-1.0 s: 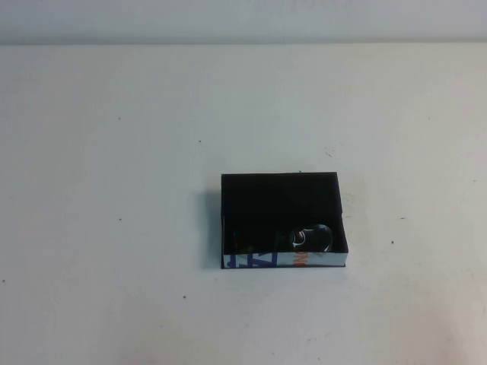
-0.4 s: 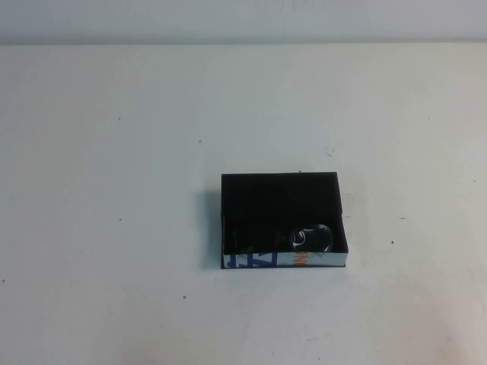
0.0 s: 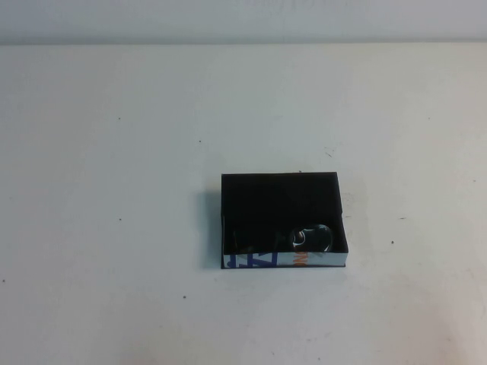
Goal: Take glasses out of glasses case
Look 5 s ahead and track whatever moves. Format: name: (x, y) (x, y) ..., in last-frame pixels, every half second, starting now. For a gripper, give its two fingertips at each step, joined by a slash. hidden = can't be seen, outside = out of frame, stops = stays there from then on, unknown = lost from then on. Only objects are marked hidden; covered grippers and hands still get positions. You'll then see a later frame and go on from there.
black-framed glasses: (282, 240) (282, 240) (282, 240) (282, 240) (283, 244) (285, 249) (285, 249) (285, 249) (298, 234) (363, 160) (470, 262)
black glasses case with printed side: (283, 221) (283, 221) (283, 221) (283, 221) (284, 225) (285, 230) (285, 230) (285, 230) (286, 228) (288, 218) (288, 218)
robot's right gripper: outside outside outside (431, 234)/(431, 234) (349, 237)/(349, 237) (308, 237)/(308, 236) (285, 251)/(288, 224) (280, 251)/(282, 230) (285, 247)/(286, 242) (367, 169)/(372, 166) (479, 272)/(485, 272)

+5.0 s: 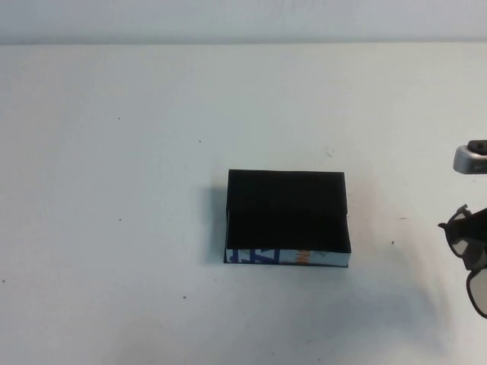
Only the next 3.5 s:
black-framed glasses: (470, 262) (444, 262) (435, 266) (431, 268) stops
robot's right gripper: (479, 272)/(485, 272) (444, 267)/(451, 268) (441, 248)/(465, 251) outside outside outside outside outside

